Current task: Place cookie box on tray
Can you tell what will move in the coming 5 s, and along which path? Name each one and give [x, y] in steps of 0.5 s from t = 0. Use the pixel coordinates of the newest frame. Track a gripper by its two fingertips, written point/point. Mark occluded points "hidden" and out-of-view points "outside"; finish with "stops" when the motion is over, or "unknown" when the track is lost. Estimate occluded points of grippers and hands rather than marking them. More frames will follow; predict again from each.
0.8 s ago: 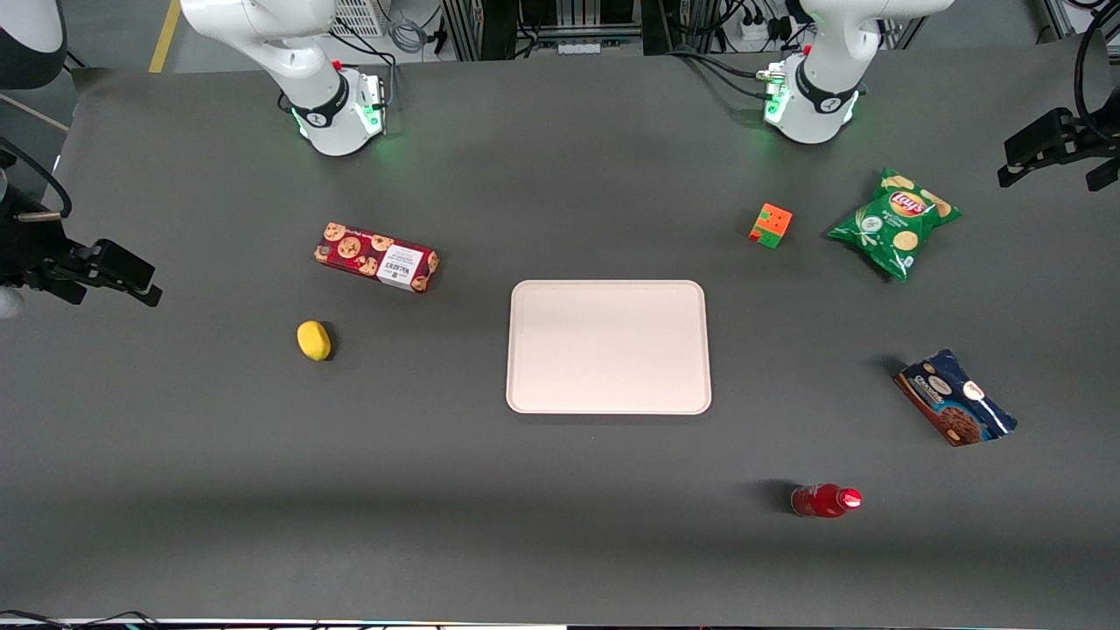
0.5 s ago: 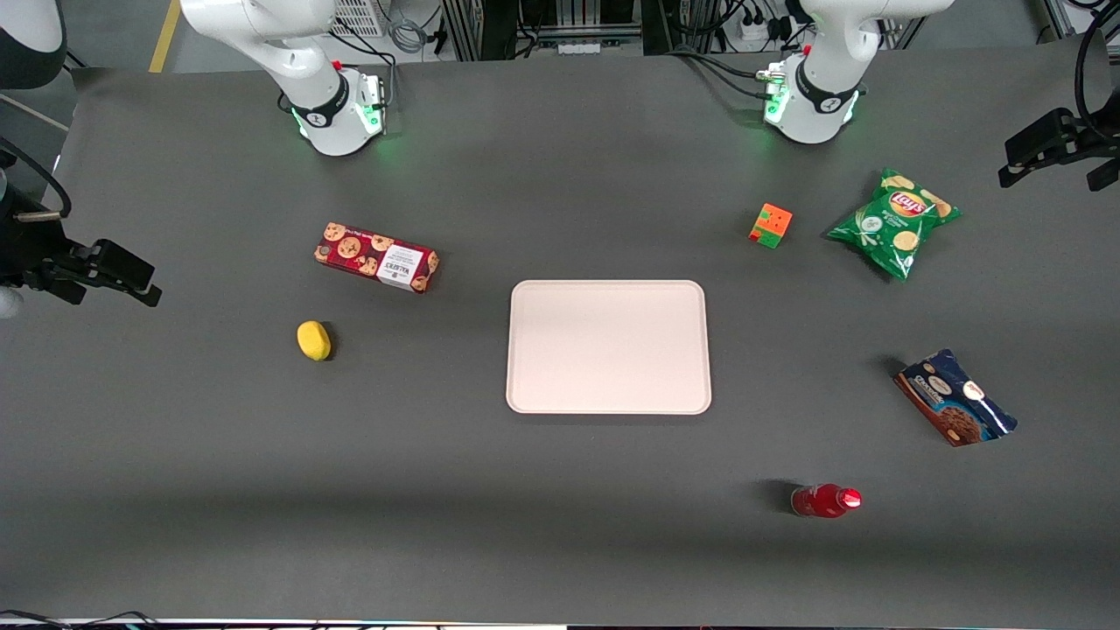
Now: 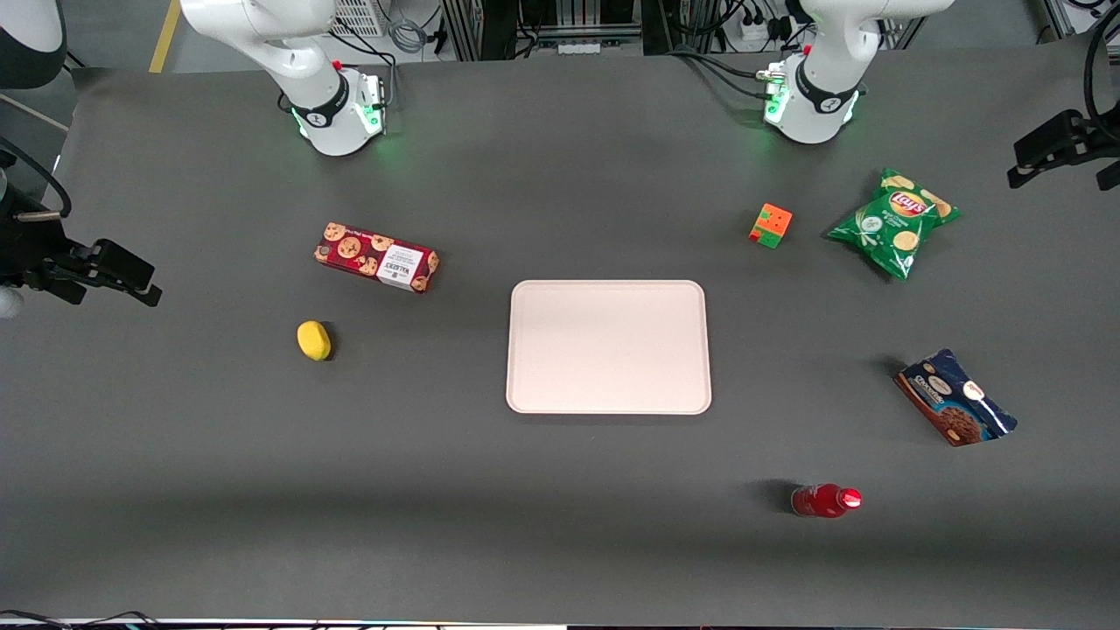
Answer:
blue cookie box: [955, 397] [955, 397] [955, 397] [955, 397] [955, 397] [955, 399] [971, 389] [898, 300] [805, 246] [712, 312] [697, 343]
right gripper: [1010, 182]/[1015, 151] [1090, 205]/[1097, 178] outside outside [955, 415]/[959, 387] [952, 409]/[957, 392] [977, 399]/[980, 382] [894, 305]/[897, 287] [795, 248]/[799, 231] [704, 316]/[716, 307] [688, 344]/[706, 343]

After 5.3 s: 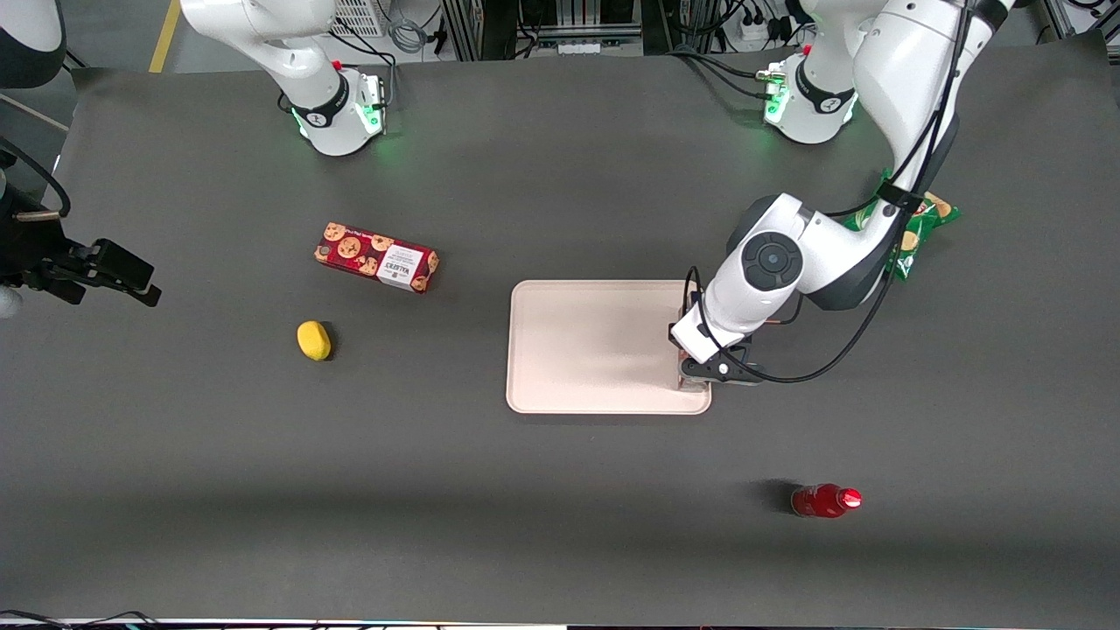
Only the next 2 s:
right gripper: [686, 347]/[703, 345] [681, 346]/[705, 345] [679, 345]/[709, 343] [798, 286]/[812, 264] [956, 202]/[961, 171]

